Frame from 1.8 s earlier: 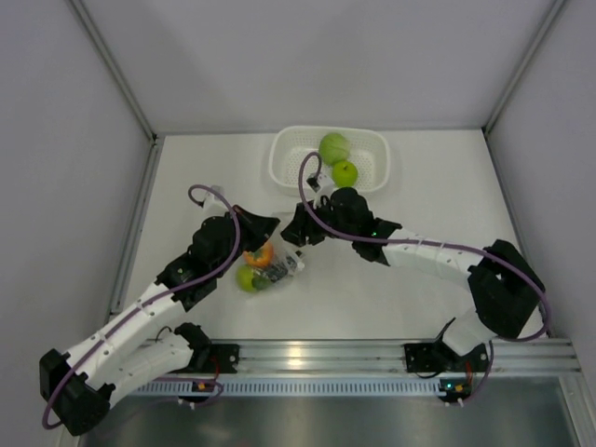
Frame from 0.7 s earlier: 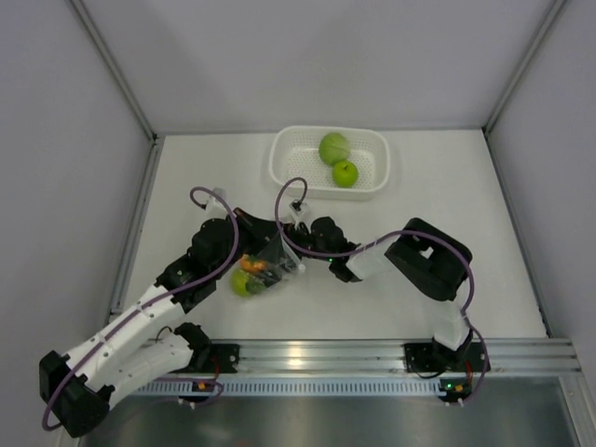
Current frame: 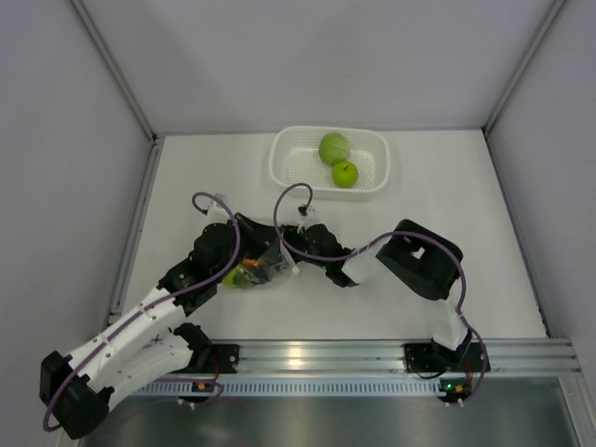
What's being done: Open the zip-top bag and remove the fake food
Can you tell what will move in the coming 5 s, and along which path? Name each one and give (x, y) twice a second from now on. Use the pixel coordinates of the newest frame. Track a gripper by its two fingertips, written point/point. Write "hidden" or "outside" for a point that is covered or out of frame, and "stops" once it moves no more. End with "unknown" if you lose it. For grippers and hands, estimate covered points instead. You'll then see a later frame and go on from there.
clear zip-top bag: (260, 258) (264, 255) (266, 259) (269, 266) (266, 273) (265, 275) (267, 275) (270, 275) (274, 274) (279, 271) (279, 271)
red-orange apple: (250, 263) (262, 257) (264, 258) (266, 265) (264, 271) (271, 267) (280, 258) (289, 248) (301, 233) (353, 165) (365, 145)
green apple: hidden hidden hidden (249, 262) hidden hidden hidden hidden (269, 271) (264, 273) (263, 272)
bunch of dark grapes: (262, 273) (266, 272) (271, 274) (277, 281) (274, 291) (271, 296) (274, 296) (279, 295) stops
yellow-green pear: (235, 277) (242, 272) (246, 279) (250, 291) (247, 299) (245, 301) (247, 301) (250, 302) stops
robot's left gripper: (281, 229)/(281, 229) (283, 228)/(283, 228) (283, 229)/(283, 229) (276, 235)/(276, 235) (273, 241)/(273, 241) stops
robot's right gripper: (260, 251)/(275, 251) (269, 245)/(287, 244) (253, 238)/(276, 237) (253, 247)/(277, 244) (254, 274)/(277, 262) (262, 270)/(280, 261) (273, 267)/(290, 257) (280, 255)/(298, 244) (293, 244)/(313, 234) (349, 163)/(371, 163) (358, 149)/(378, 147)

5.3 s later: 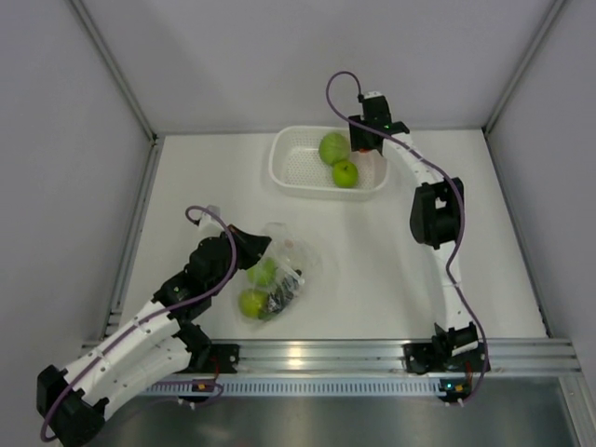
clear zip-top bag: (279, 270) (278, 270) (278, 269) (278, 266) (274, 264) (269, 264) (263, 268) (259, 272) (261, 266) (273, 254) (283, 255)
red-orange apple: (365, 142) (366, 142) (372, 164) (373, 163) hidden (372, 160) stops
green apple: (262, 272) (262, 272) (261, 272) (259, 270) (258, 265) (258, 264) (256, 265) (256, 265) (262, 257) (278, 243) (289, 243)
bunch of dark grapes: (282, 293) (282, 293) (282, 292) (280, 289) (278, 284) (275, 283) (268, 286) (263, 292) (264, 285) (276, 270) (288, 274)
yellow-green pear: (252, 303) (252, 303) (252, 303) (251, 301) (251, 294) (249, 290) (245, 292) (238, 295) (241, 284) (259, 263) (270, 266)
robot's left gripper: (268, 238)/(268, 238) (269, 238)/(269, 238) (269, 236)/(269, 236) (271, 229)/(271, 229) (272, 223)/(272, 223) (276, 223)/(276, 223) (277, 226)/(277, 226) (275, 233)/(275, 233) (275, 233)/(275, 233) (274, 222)/(274, 222) (269, 232)/(269, 232)
robot's right gripper: (357, 147)/(375, 144) (358, 144)/(376, 139) (355, 152)/(382, 143) (347, 140)/(369, 138) (296, 231)/(308, 226) (266, 244)/(277, 240) (252, 262)/(270, 255) (249, 267)/(267, 259) (247, 260)/(265, 253) (285, 242)/(311, 234) (289, 254)/(312, 243)

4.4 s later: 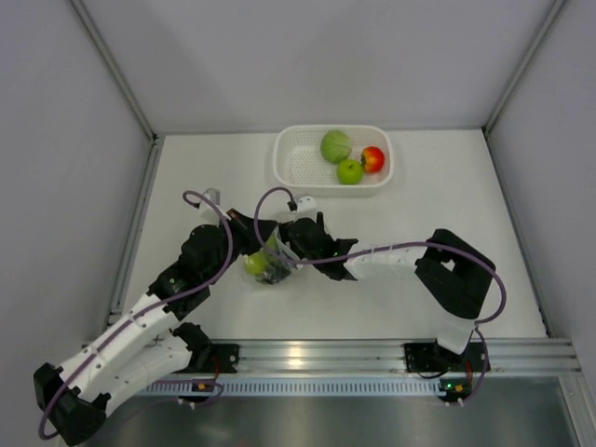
clear zip-top bag: (272, 254) (282, 255) (289, 253) (285, 242) (282, 236) (282, 241) (279, 248) (276, 251) (278, 253) (283, 253) (286, 253)
green apple: (277, 243) (287, 243) (293, 240) (282, 230) (278, 226) (281, 231) (285, 238) (288, 242) (290, 241) (307, 199) (324, 154)
bunch of dark grapes: (275, 270) (286, 273) (294, 272) (289, 258) (286, 248) (287, 256) (285, 269) (280, 274) (281, 274) (287, 270) (287, 270)
yellow-green pear: (258, 263) (269, 265) (276, 264) (276, 252) (275, 245) (271, 252) (266, 263) (261, 264) stops
robot's left gripper: (275, 222)/(275, 222) (271, 231)/(271, 231) (267, 233)/(267, 233) (269, 239)/(269, 239) (266, 239)/(266, 239) (264, 238)/(264, 238) (264, 230)/(264, 230) (263, 229)/(263, 229) (260, 232)/(260, 232) (260, 237)/(260, 237) (261, 238)/(261, 238)
robot's right gripper: (278, 243)/(304, 236) (291, 254)/(315, 242) (279, 244)/(305, 238) (268, 225)/(296, 223) (266, 216)/(288, 214) (274, 224)/(296, 219) (273, 245)/(293, 235) (277, 249)/(297, 238) (285, 258)/(304, 244) (309, 202)/(331, 193) (315, 152)/(338, 150)

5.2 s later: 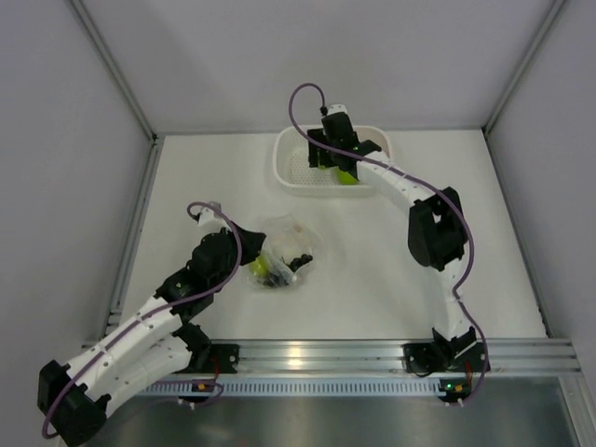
clear zip-top bag: (287, 252) (274, 247) (271, 246) (274, 244) (281, 243) (276, 248) (279, 252) (282, 257) stops
green apple: (321, 158) (310, 178) (303, 177) (297, 177) stops
bunch of dark grapes: (288, 269) (272, 265) (271, 265) (275, 264) (286, 261) (281, 263) (282, 266) (283, 270) (281, 274) (283, 274) (293, 264)
yellow-green pear: (260, 265) (248, 265) (248, 262) (253, 258) (265, 253) (258, 260) (259, 261) (262, 264) (263, 267) stops
robot's left gripper: (263, 235)/(263, 235) (264, 224)/(264, 224) (265, 219)/(265, 219) (279, 216)/(279, 216) (286, 212)/(286, 212) (287, 218)/(287, 218) (290, 221)/(290, 221) (294, 229)/(294, 229) (292, 234)/(292, 234) stops
robot's right gripper: (313, 159)/(336, 156) (309, 164)/(338, 157) (316, 183)/(339, 177) (309, 234)/(316, 231) (295, 231)/(300, 231) (279, 244)/(291, 245) (286, 256)/(304, 256) (286, 261)/(307, 259) (290, 262)/(299, 261) (298, 261)/(300, 261) (298, 242)/(300, 241)

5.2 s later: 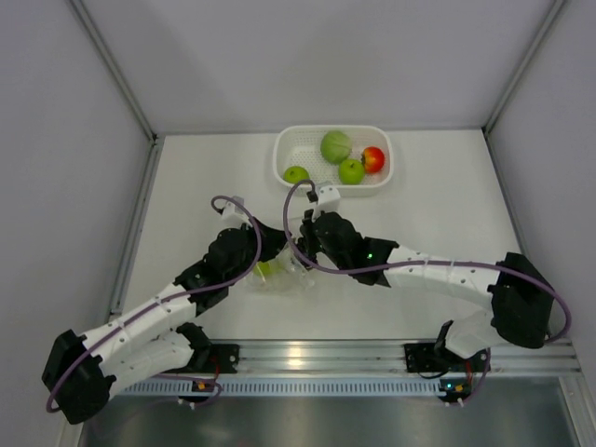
clear zip-top bag: (282, 260) (284, 260) (289, 258) (291, 257) (292, 257) (291, 256) (289, 254) (288, 254) (293, 254) (304, 253) (318, 248)
bunch of dark grapes: (304, 251) (313, 243) (345, 194) (343, 169) (328, 165) (329, 172) stops
yellow-green pear: (265, 268) (265, 268) (265, 268) (265, 268) (265, 268) (264, 268) (262, 267) (266, 268) (276, 268) (288, 268) (311, 263)
robot's right gripper: (302, 228)/(304, 227) (317, 206)/(319, 205) (354, 157)/(357, 157) (355, 128)/(357, 127) (334, 133)/(336, 133) (320, 144)/(347, 137) (328, 143)/(349, 141) (309, 235)/(321, 233) (288, 248)/(297, 248) (321, 240)/(331, 241) (313, 245)/(330, 240)

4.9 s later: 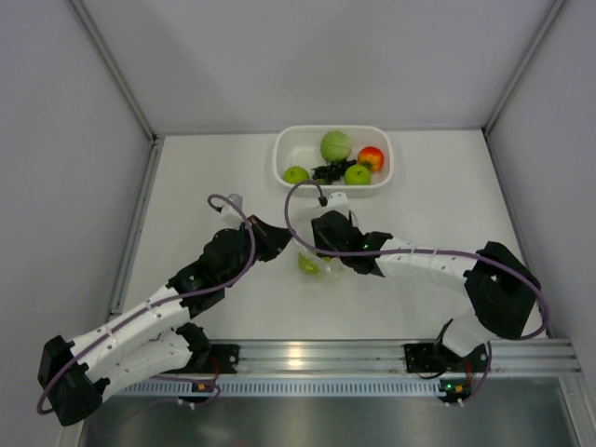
clear zip-top bag: (319, 248) (310, 254) (312, 259) (314, 261) (317, 259) (319, 254) (315, 257) (318, 259) (324, 260) stops
yellow-green pear: (312, 263) (306, 269) (314, 268) (319, 268) (323, 265) (328, 261) (326, 263) (325, 266) (334, 269) stops
robot's left gripper: (293, 231)/(293, 231) (287, 236)/(287, 236) (287, 238)/(287, 238) (285, 243)/(285, 243) (286, 239)/(286, 239) (276, 236)/(276, 236) (272, 242)/(272, 242) (273, 242)/(273, 242) (276, 242)/(276, 242) stops
robot's right gripper: (319, 241)/(335, 237) (295, 260)/(316, 250) (298, 270)/(322, 257) (304, 271)/(325, 260) (309, 267)/(331, 256) (315, 256)/(339, 248) (308, 264)/(332, 255) (306, 264)/(334, 255) (309, 259)/(337, 252) (323, 250)/(346, 248) (327, 254)/(349, 253)

